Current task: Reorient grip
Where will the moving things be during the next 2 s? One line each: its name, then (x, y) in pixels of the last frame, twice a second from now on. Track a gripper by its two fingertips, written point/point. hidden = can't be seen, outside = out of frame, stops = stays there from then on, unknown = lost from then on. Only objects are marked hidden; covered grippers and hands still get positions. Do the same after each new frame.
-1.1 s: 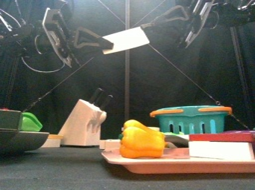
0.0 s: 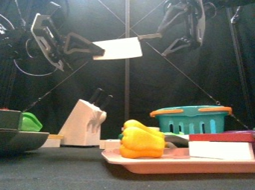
toy cleaver: (122, 47) (122, 51) (122, 52) stops
robot's right gripper: (161, 29)/(166, 51) (166, 27)/(164, 48) (159, 35)/(157, 54) (159, 42)/(157, 53) (159, 45)/(158, 50)

